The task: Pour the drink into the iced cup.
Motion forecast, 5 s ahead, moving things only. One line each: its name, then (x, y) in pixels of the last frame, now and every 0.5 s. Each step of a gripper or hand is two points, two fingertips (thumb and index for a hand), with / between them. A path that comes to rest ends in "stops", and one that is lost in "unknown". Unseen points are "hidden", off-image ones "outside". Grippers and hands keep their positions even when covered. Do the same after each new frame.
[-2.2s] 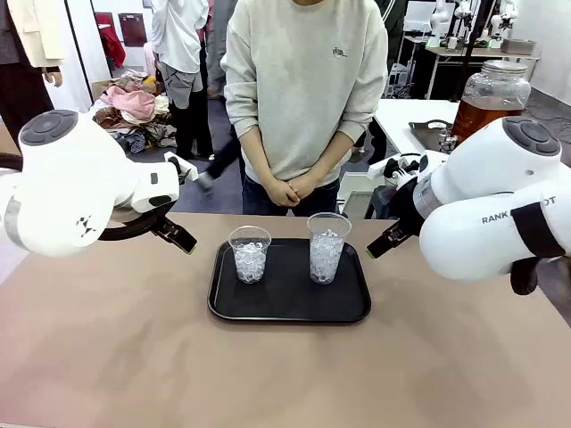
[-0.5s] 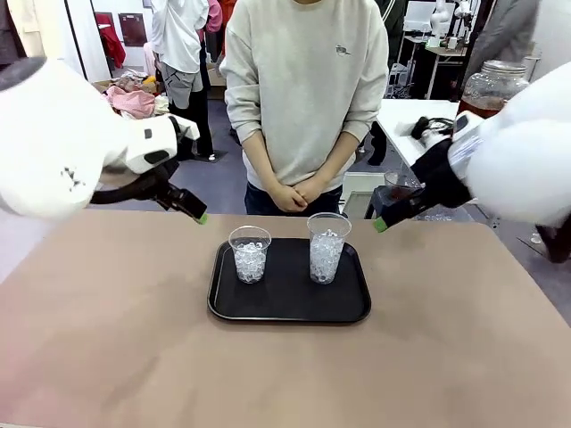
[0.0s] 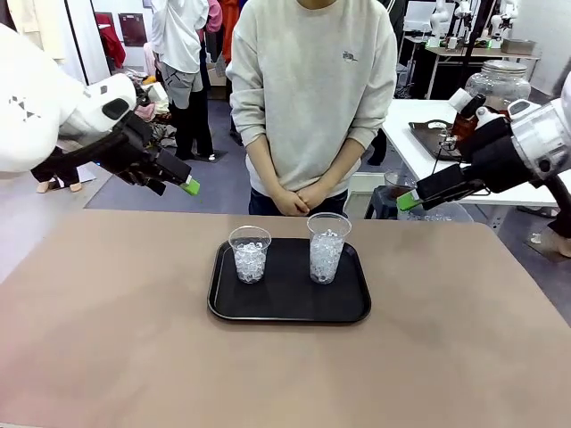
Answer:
hand on the left: (309, 210)/(304, 215) (300, 213)/(294, 218) (291, 213)/(286, 218) (284, 213)/(279, 218) (286, 214)/(281, 219) (291, 214)/(285, 219) (281, 208)/(275, 213) (267, 200)/(261, 205) (252, 192)/(247, 197) (285, 177)/(294, 195) (308, 188)/(325, 216)
hand on the right: (296, 193)/(292, 209) (286, 198)/(282, 213) (278, 198)/(275, 213) (272, 199)/(268, 213) (273, 200)/(270, 214) (278, 200)/(275, 214) (300, 204)/(299, 216) (326, 209)/(328, 218) (352, 214)/(358, 220) (344, 213)/(349, 221) (342, 213)/(346, 220)
robot's left gripper: (195, 190)/(165, 189) (191, 188)/(162, 190) (189, 167)/(161, 177) (170, 146)/(152, 175) (158, 149)/(150, 186) (165, 149)/(159, 187) stops
robot's right gripper: (422, 207)/(399, 205) (421, 210)/(400, 206) (419, 204)/(400, 188) (434, 195)/(427, 159) (431, 200)/(433, 158) (430, 192)/(436, 150) stops

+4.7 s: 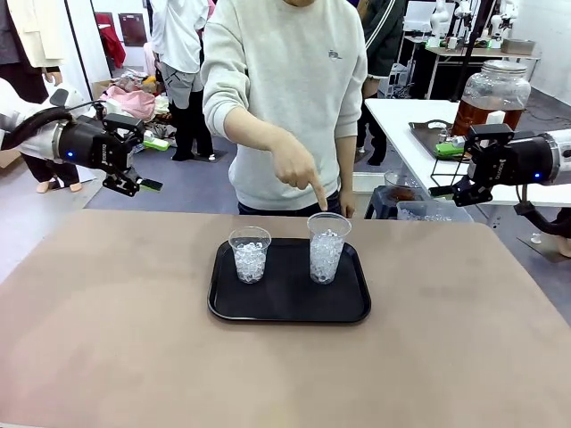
robot's right gripper: (430, 192)/(436, 151) (430, 192)/(436, 151) (430, 192)/(436, 151) (430, 192)/(436, 152) (427, 190)/(439, 171) (423, 192)/(435, 181) (420, 190)/(432, 182) (398, 194)/(407, 210) (388, 200)/(396, 220) (389, 197)/(397, 217) (381, 204)/(388, 228)

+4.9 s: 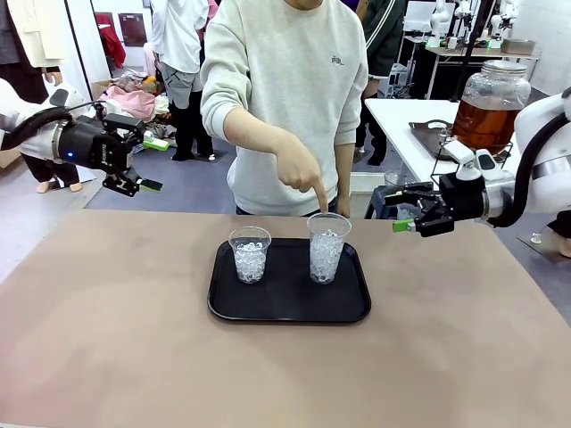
hand on the left: (310, 185)/(326, 215) (310, 185)/(326, 214) (284, 169)/(289, 185) (245, 190)/(240, 198) (235, 211)/(229, 221) stops
robot's right gripper: (384, 203)/(392, 226) (368, 214)/(376, 240) (363, 221)/(372, 245) (364, 221)/(372, 245) (351, 225)/(357, 248) (340, 233)/(346, 256) (338, 236)/(344, 260) (337, 237)/(342, 261) (332, 236)/(336, 260) (328, 236)/(333, 261) (322, 238)/(326, 263)

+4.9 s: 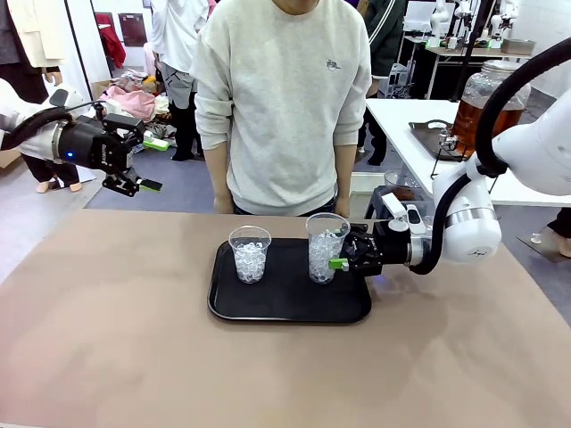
tall clear plastic cup with ice: (326, 248) (325, 248) (324, 248) (323, 247) (329, 225) (339, 192) (340, 178) stops
hand on the right: (335, 213)/(340, 221) (335, 213)/(340, 221) (335, 213)/(340, 221) (335, 213)/(340, 221) outside outside (324, 175)/(341, 184) (315, 138)/(342, 135) (314, 133)/(355, 130) (314, 157)/(365, 167) (315, 158)/(361, 169)
robot's right gripper: (323, 238)/(327, 263) (320, 235)/(322, 258) (315, 234)/(317, 256) (310, 237)/(311, 251) (314, 223)/(317, 236) (325, 179)/(329, 192) (325, 168)/(330, 180) stops

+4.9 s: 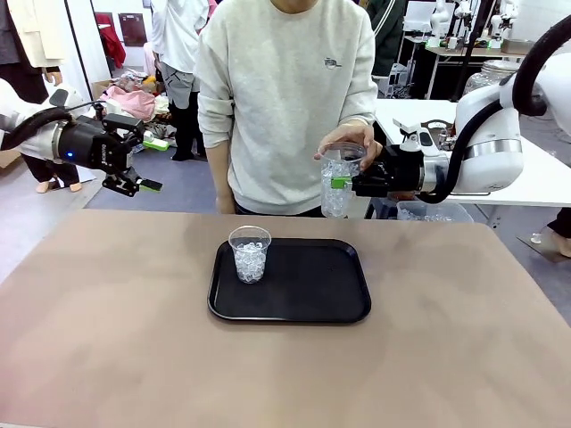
tall clear plastic cup with ice: (340, 179) (340, 179) (340, 179) (340, 179) (338, 178) (335, 174) (331, 171) (331, 168) (340, 166) (360, 166) (390, 159)
hand on the left: (235, 213)/(229, 223) (233, 213)/(228, 223) (232, 213)/(227, 223) (232, 213)/(227, 223) (233, 213)/(227, 223) (233, 213)/(227, 223) (233, 213)/(227, 223) (236, 212)/(231, 222) (258, 205)/(252, 215) (332, 176)/(327, 187) (409, 152)/(405, 162)
hand on the right: (315, 158)/(361, 169) (315, 158)/(361, 169) (315, 158)/(361, 169) (315, 158)/(361, 169) (314, 156)/(360, 167) (312, 152)/(356, 163) (309, 147)/(351, 159) (311, 143)/(350, 157) (323, 143)/(357, 158) (346, 146)/(377, 157) (369, 138)/(401, 145)
robot's right gripper: (325, 169)/(330, 181) (325, 169)/(330, 180) (325, 169)/(330, 180) (325, 169)/(330, 180) (326, 168)/(331, 181) (340, 169)/(348, 186) (371, 182)/(383, 201) (396, 195)/(407, 219) (399, 201)/(410, 225) stops

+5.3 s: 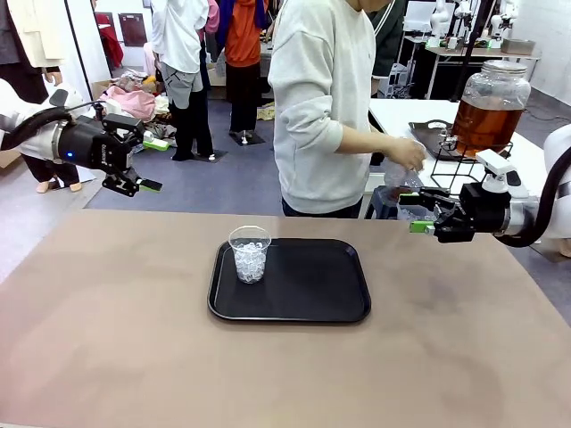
tall clear plastic cup with ice: (402, 162) (424, 164) (426, 163) stops
hand on the left: (426, 153)/(422, 164) (445, 132)/(451, 126) (445, 131)/(452, 125) stops

